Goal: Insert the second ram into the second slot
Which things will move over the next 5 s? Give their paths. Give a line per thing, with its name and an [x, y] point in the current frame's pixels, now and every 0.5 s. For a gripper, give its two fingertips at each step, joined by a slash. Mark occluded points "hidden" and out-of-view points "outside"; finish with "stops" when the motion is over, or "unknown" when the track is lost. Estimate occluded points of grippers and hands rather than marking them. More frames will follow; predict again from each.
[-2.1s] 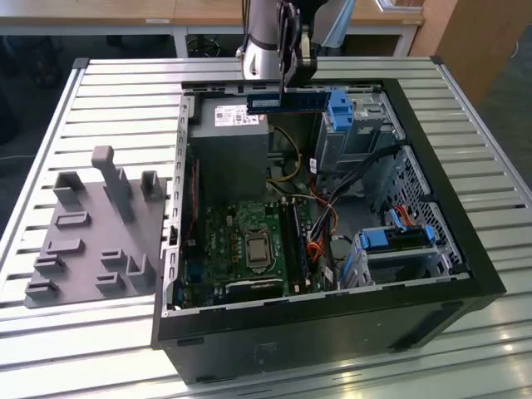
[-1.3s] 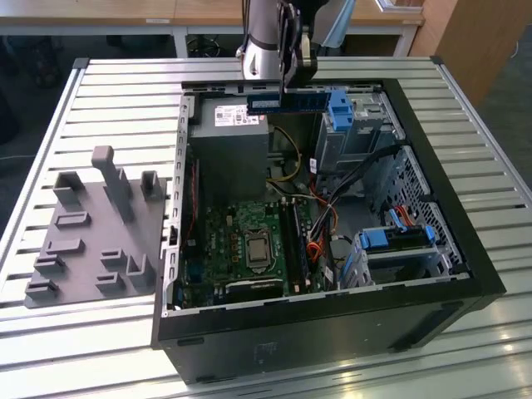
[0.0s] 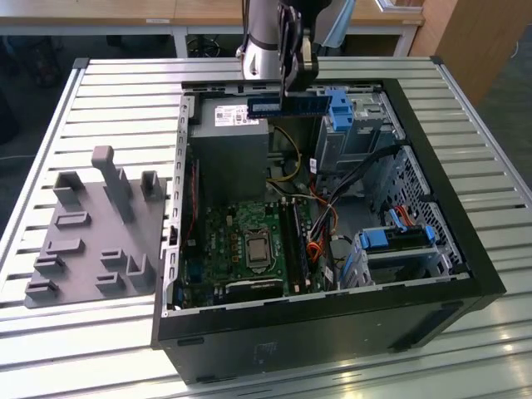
blue RAM stick: [289, 106] [289, 107] [290, 108] [290, 109] [290, 110] [291, 112] [292, 115] [292, 118] [293, 122] [293, 125] [294, 127]
black robot gripper: [289, 103]/[289, 101] [290, 104]/[290, 101] [290, 104]/[290, 102] [290, 105]/[290, 103] [291, 106]/[291, 104] [291, 109]/[291, 106] [292, 112]/[292, 109] [292, 115]/[292, 113] [293, 118]/[293, 116] [293, 121]/[293, 119] [294, 124]/[294, 121]

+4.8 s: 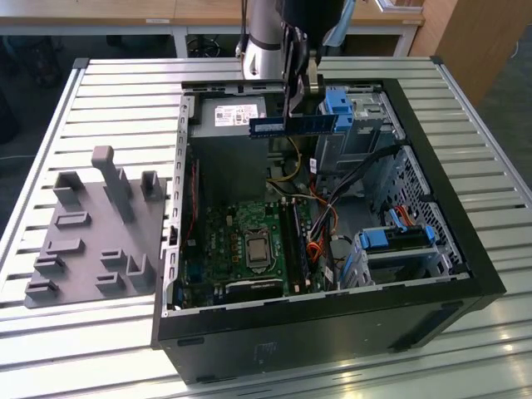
blue RAM stick: [293, 126] [294, 128] [294, 130] [295, 132] [295, 134] [295, 136] [295, 139] [296, 140] stops
black robot gripper: [293, 123]/[293, 121] [294, 125]/[294, 123] [294, 127]/[294, 125] [295, 129]/[295, 127] [295, 131]/[295, 129] [295, 133]/[295, 131] [295, 136]/[295, 133] [296, 138]/[296, 136] stops

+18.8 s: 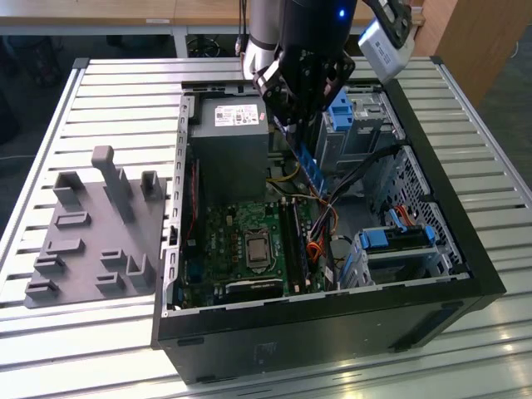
blue RAM stick: [298, 147] [299, 148] [299, 148] [299, 149] [299, 149] [299, 151] [299, 154] [298, 156] [298, 159] [297, 162] [297, 165]
black robot gripper: [294, 140]/[298, 138] [294, 140]/[298, 139] [295, 141]/[298, 139] [295, 141]/[299, 140] [295, 142]/[299, 141] [295, 144]/[299, 143] [295, 146]/[299, 146] [295, 149]/[299, 149] [295, 152]/[299, 152] [295, 155]/[299, 155] [295, 158]/[299, 158]

